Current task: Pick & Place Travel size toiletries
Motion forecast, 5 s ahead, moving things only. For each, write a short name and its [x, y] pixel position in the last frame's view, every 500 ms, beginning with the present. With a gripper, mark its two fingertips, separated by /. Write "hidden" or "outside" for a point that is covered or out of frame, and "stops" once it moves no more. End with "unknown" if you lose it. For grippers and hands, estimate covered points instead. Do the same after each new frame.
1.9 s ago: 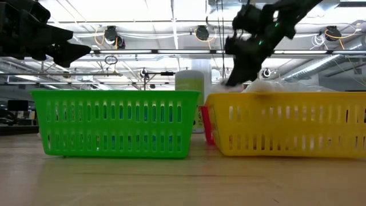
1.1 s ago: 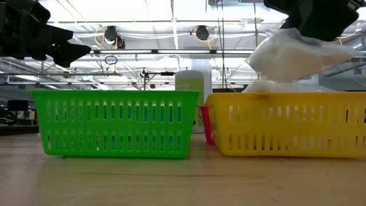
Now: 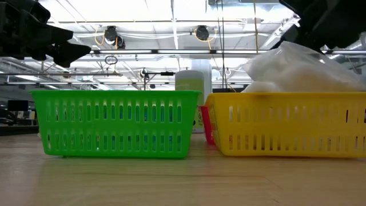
clear bag of cotton balls: [305, 72] [305, 70] [308, 77] [321, 103] [317, 99] stops
yellow plastic basket: [288, 124] [288, 124] [290, 124] [297, 124] stops
robot's right gripper: [301, 25]/[278, 45] [303, 15]/[274, 42] [287, 16]/[267, 34] [274, 92]/[273, 93] [266, 34]/[263, 37] [249, 54]/[248, 55] [273, 97]/[280, 94] [283, 123]/[289, 119] [286, 132]/[292, 129] [293, 141]/[298, 138] [295, 141]/[297, 140]

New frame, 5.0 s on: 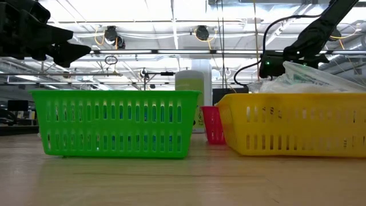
robot's right gripper: [295, 141]/[297, 140] [287, 129]/[289, 128] [280, 115]/[282, 115] [259, 99]/[261, 99] [239, 59]/[239, 62] [224, 64]/[223, 67] [225, 103]/[223, 105] [225, 101]/[223, 103] [225, 98]/[222, 102] [238, 73]/[237, 76] [252, 84]/[255, 83]

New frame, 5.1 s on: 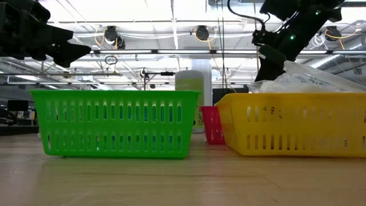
robot's right gripper: [252, 84]/[256, 84] [272, 113]/[280, 112] [279, 131]/[288, 130] [278, 133]/[286, 133] [279, 135]/[284, 135] [280, 136]/[284, 135] [281, 136]/[284, 135] [281, 135]/[283, 135] [276, 127]/[278, 127] [272, 121]/[274, 121] [253, 105]/[255, 107]

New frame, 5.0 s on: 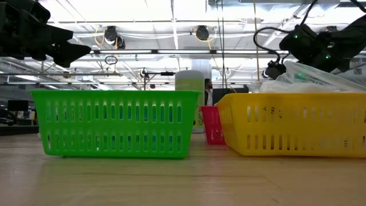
small white toiletry packet: hidden [257, 96] [258, 76] [251, 66] hidden hidden hidden hidden hidden hidden hidden
robot's right gripper: [253, 105]/[255, 107] [245, 94]/[246, 95] [241, 64]/[240, 67] [232, 56]/[231, 59] [224, 107]/[223, 108] [225, 107]/[224, 109] [225, 106]/[224, 109] [226, 57]/[223, 63] [239, 52]/[240, 53] [246, 75]/[248, 74] [255, 95]/[259, 94]

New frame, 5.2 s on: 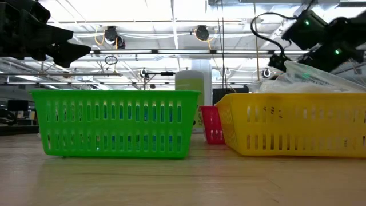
robot's right gripper: [259, 106]/[263, 105] [262, 114]/[265, 114] [256, 118]/[260, 117] [259, 128]/[262, 128] [258, 122]/[257, 121] [269, 135]/[268, 134] [272, 138]/[272, 137] [272, 138]/[271, 137] [271, 137]/[271, 137] [262, 129]/[262, 129] [254, 120]/[254, 120]

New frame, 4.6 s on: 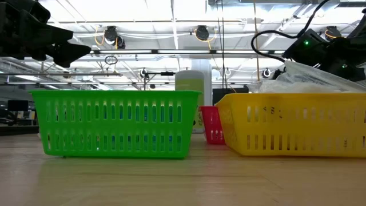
dark toiletry in clear wrapper: hidden hidden hidden hidden [254, 99] [252, 90] [246, 95] [240, 100] [237, 104] [236, 108] [236, 111]
robot's right gripper: [260, 127]/[260, 127] [252, 117]/[252, 117] [246, 108]/[246, 108] [242, 102]/[243, 102] [241, 96]/[241, 96] [243, 82]/[242, 83] [248, 71]/[248, 72] [230, 79]/[229, 79] [227, 110]/[227, 111] [226, 107]/[225, 108] [225, 105]/[223, 106]

